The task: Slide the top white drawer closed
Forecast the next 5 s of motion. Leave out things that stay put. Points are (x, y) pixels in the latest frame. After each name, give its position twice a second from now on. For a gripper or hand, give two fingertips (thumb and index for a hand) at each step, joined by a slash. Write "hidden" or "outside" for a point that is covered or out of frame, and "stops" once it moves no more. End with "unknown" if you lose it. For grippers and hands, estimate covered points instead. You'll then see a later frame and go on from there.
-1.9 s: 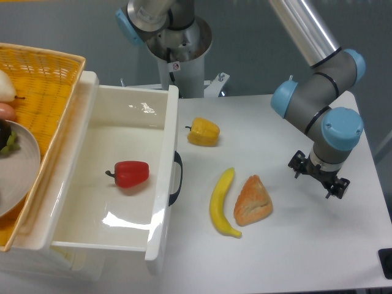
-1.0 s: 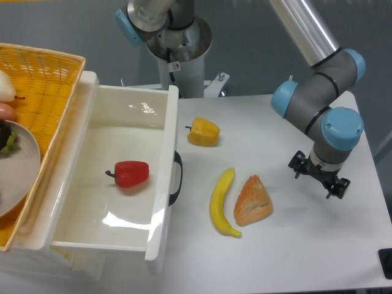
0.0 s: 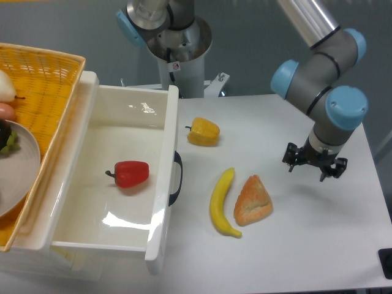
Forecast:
top white drawer: (114, 176) (114, 176) (114, 176) (114, 176) (114, 176) (114, 176) (113, 175) (110, 174) (101, 173) (90, 172) (79, 171)
red bell pepper: (130, 174) (130, 174) (130, 174) (130, 174) (130, 174) (130, 174) (129, 174) (127, 173) (119, 172) (108, 171) (97, 169)
gripper: (319, 176)/(291, 169) (295, 167)/(277, 164) (260, 174)/(247, 173) (222, 184)/(219, 184) (206, 187)/(204, 187) (197, 186)/(195, 186) (187, 182)/(185, 182) (182, 179)/(180, 178) (174, 177)/(172, 177) (163, 177)/(161, 176) (150, 174)/(148, 173)

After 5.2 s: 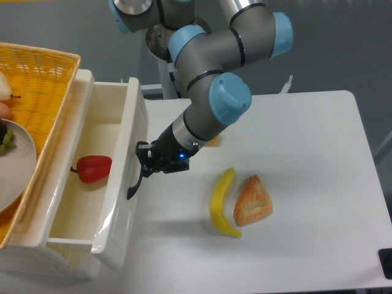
top white drawer: (75, 171) (65, 170) (55, 170) (45, 169) (36, 169) (30, 169) (28, 169) (28, 169) (28, 169) (58, 171) (91, 171)
red bell pepper: (93, 169) (82, 168) (75, 167) hidden hidden hidden hidden hidden hidden (78, 168) (110, 169)
white drawer cabinet: (52, 179) (50, 179) (50, 179) (50, 179) (48, 179) (45, 178) (44, 178) (44, 178) (44, 178) (46, 177) (50, 174)
yellow wicker basket: (29, 132) (27, 131) (27, 131) (27, 131) (26, 130) (23, 127) (22, 126) (22, 126) (22, 126) (24, 127) (28, 127)
grey plate: (13, 165) (13, 164) (12, 164) (12, 164) (11, 163) (8, 160) (7, 159) (7, 159) (7, 159) (10, 159) (14, 159)
human hand: outside outside outside outside outside outside outside outside (80, 181)/(97, 162) (113, 184)/(127, 163) (149, 172)/(159, 156)
gripper: (146, 174)/(144, 173) (133, 173)/(131, 172) (126, 172)/(123, 171) (113, 170)/(110, 169) (107, 169)/(104, 168) (99, 170)/(95, 169) (128, 177)/(105, 171) (199, 176)/(165, 169) (273, 156)/(240, 151) (327, 149)/(293, 138) (346, 160)/(313, 147)

